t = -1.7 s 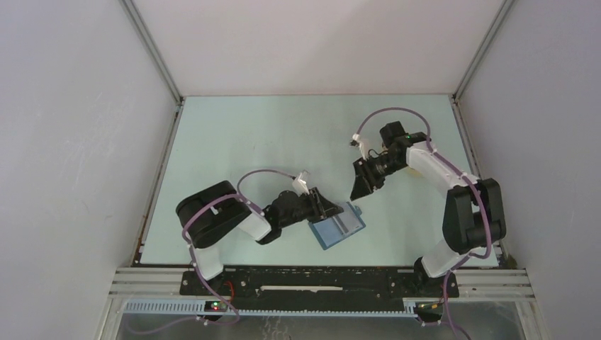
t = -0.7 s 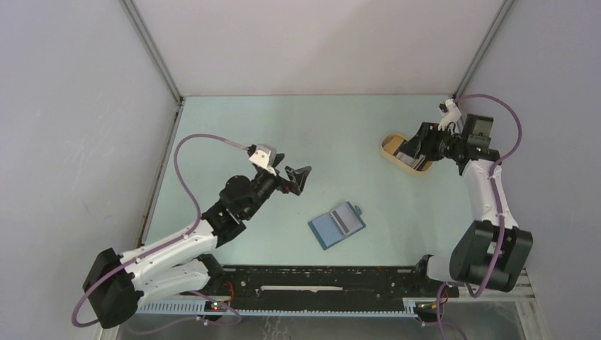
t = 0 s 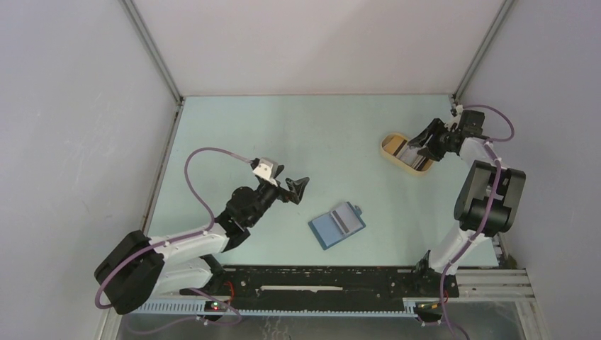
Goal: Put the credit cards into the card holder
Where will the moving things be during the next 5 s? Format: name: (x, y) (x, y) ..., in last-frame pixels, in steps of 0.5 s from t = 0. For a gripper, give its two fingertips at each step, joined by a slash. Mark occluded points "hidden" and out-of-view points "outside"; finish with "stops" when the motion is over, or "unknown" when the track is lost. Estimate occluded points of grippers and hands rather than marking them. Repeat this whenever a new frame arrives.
robot's right gripper: (410, 143)/(419, 152) (410, 146)/(419, 155) (408, 145)/(417, 155) (406, 142)/(413, 151) (402, 136)/(409, 146) (399, 141)/(405, 151) (401, 141)/(406, 151) (405, 141)/(410, 150) stops

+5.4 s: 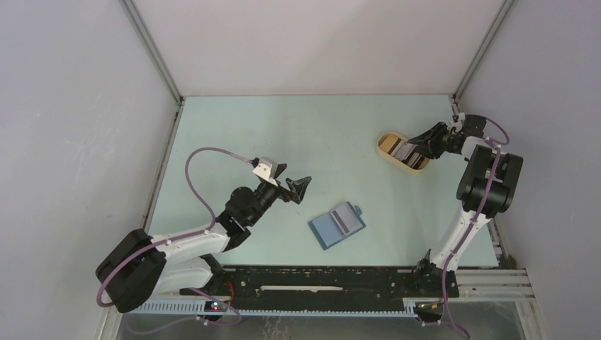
white credit card: (406, 151) (406, 151) (406, 151) (407, 152) (410, 155) (415, 159) (413, 163) (379, 179) (349, 216) (344, 223) (339, 222)
robot's left gripper: (287, 165)/(310, 176) (287, 165)/(310, 176) (287, 165)/(310, 176) (288, 165)/(310, 177) (288, 165)/(310, 177) (288, 165)/(310, 177) (288, 164)/(310, 176) (307, 177)/(321, 197) (315, 206)/(323, 222) (325, 219)/(330, 229) (331, 217)/(335, 223)
robot's right gripper: (410, 141)/(413, 148) (412, 143)/(414, 149) (413, 146)/(414, 148) (416, 150)/(416, 150) (419, 154)/(419, 154) (426, 154)/(426, 154) (426, 156)/(426, 156) (378, 175)/(378, 175) (350, 211)/(350, 211) (344, 217)/(344, 217) (341, 215)/(341, 215)

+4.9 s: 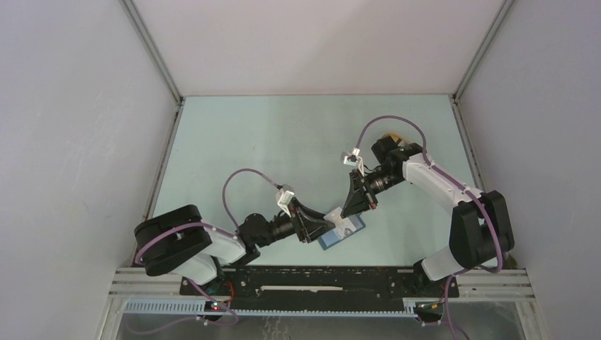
white credit card: (340, 222) (336, 222) (331, 222) (327, 221) (329, 219) (331, 221) (330, 224) (328, 226) (329, 226) (331, 226) (335, 226)
robot's left gripper: (331, 217)/(335, 224) (333, 220)/(333, 220) (320, 220)/(320, 220) (317, 219)/(317, 219) (321, 216)/(321, 216) (324, 218)/(324, 218) (324, 220)/(324, 220) (321, 224)/(321, 224) (321, 225)/(321, 225) (323, 225)/(323, 225) (327, 227)/(327, 227)
robot's right gripper: (341, 215)/(341, 215) (340, 217)/(340, 217) (350, 213)/(350, 201) (355, 204)/(358, 199) (356, 206)/(361, 201) (356, 209)/(361, 205) stops

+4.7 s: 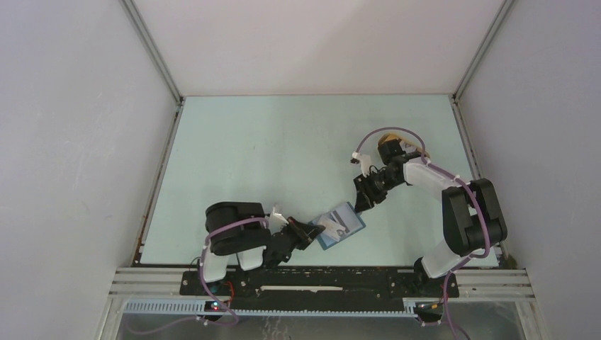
white credit card: (332, 226) (337, 225) (339, 224) (341, 224) (343, 224) (345, 223) hidden hidden hidden hidden hidden
robot's left gripper: (324, 226)/(324, 226) (329, 225)/(329, 225) (330, 223)/(330, 223) (332, 223)/(332, 223) (333, 222)/(333, 222) (337, 220)/(337, 220) stops
robot's right gripper: (355, 211)/(360, 207) (355, 212)/(360, 207) (354, 211)/(360, 207) (354, 211)/(360, 207) (354, 211)/(359, 207) (354, 210)/(359, 206) (343, 219)/(344, 214) (341, 243)/(341, 243) (334, 238)/(334, 238) (334, 233)/(334, 233) (339, 223)/(339, 223)

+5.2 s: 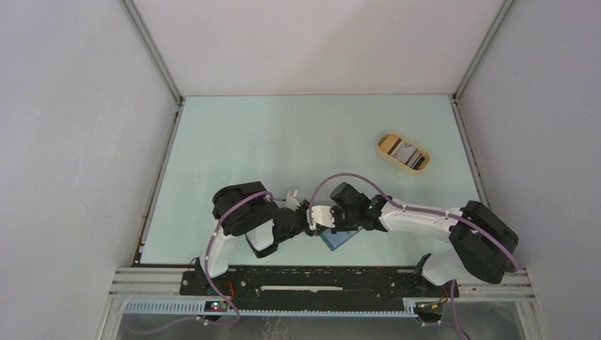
robot's left gripper: (336, 221)/(338, 217) (336, 221)/(339, 217) (335, 220)/(339, 215) (324, 219)/(333, 214) (321, 213)/(330, 214) (300, 199)/(317, 207) (275, 183)/(299, 191) (252, 172)/(280, 176) (247, 158)/(275, 162) (249, 154)/(277, 159) (249, 149)/(277, 153)
robot's right gripper: (340, 221)/(340, 221) (346, 216)/(346, 216) (352, 214)/(352, 210) (364, 203)/(366, 193) (374, 198)/(381, 182) (378, 196)/(386, 180) (379, 185)/(390, 164) (378, 174)/(391, 156) (388, 154)/(403, 141) (393, 130)/(408, 120) (404, 126)/(418, 130)

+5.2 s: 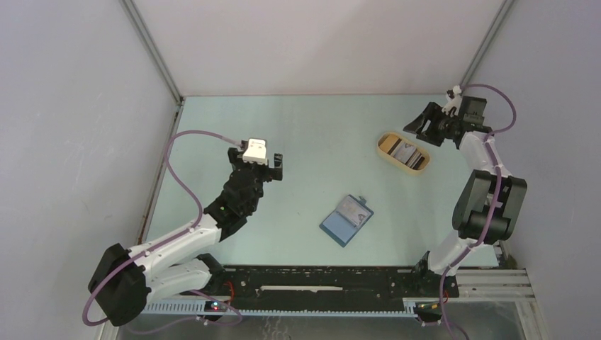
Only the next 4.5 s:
robot's right gripper: (406, 129)/(418, 136) (406, 139)/(416, 150) (406, 142)/(417, 154) (406, 143)/(419, 158) (404, 143)/(421, 158) (406, 145)/(423, 161) (405, 146)/(420, 161) (403, 141)/(416, 155) (399, 141)/(410, 154) (399, 143)/(407, 155)

